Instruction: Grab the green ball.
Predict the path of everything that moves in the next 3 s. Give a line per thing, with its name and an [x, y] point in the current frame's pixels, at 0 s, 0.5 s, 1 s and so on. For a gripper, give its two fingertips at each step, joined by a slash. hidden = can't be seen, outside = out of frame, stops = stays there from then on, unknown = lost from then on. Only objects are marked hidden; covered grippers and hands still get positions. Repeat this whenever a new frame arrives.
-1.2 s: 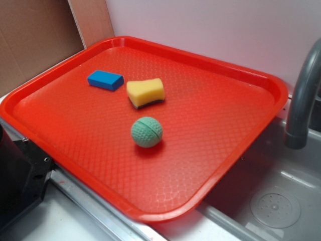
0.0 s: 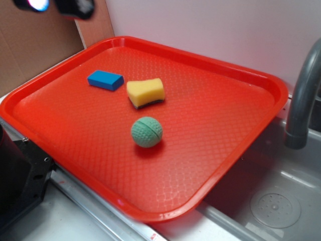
green ball: [146, 132] [147, 133] [148, 133] [147, 135] [135, 128] [116, 93] [100, 54]
robot's right gripper: [42, 13]/[77, 18] [110, 71]/[152, 80] [128, 112]/[169, 125] [128, 137]/[164, 154] [126, 146]/[148, 156] [117, 106]/[133, 113] [83, 44]/[99, 47]

